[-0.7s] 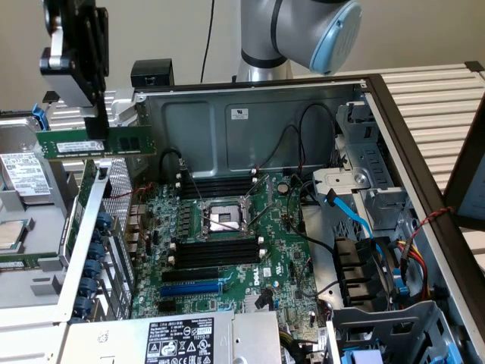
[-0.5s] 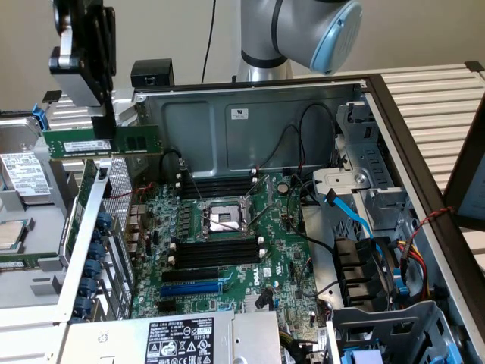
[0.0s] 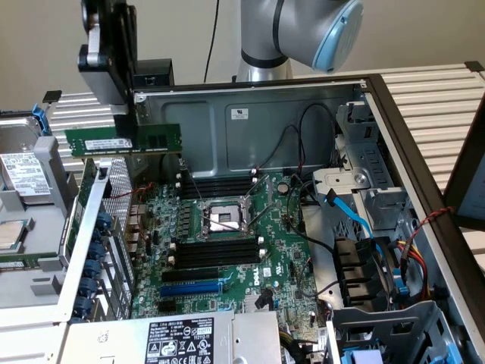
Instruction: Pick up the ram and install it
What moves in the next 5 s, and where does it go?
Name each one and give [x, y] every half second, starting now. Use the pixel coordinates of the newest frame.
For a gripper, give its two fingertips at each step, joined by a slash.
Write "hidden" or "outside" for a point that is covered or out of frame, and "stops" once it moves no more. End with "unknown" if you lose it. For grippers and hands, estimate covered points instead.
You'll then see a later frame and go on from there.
green RAM stick: [124, 141] [141, 139] [157, 138] [171, 136] [186, 135] [198, 134] [201, 134] [202, 132] [203, 130] [203, 128] [204, 125]
black robot gripper: [127, 138]/[128, 134] [144, 137]/[145, 133] [160, 135]/[161, 131] [175, 134]/[176, 130] [190, 133]/[191, 129] [203, 132]/[204, 128] [205, 131]/[206, 128] [207, 130]/[208, 126] [207, 128]/[208, 124] [208, 125]/[209, 121] [208, 123]/[209, 119]

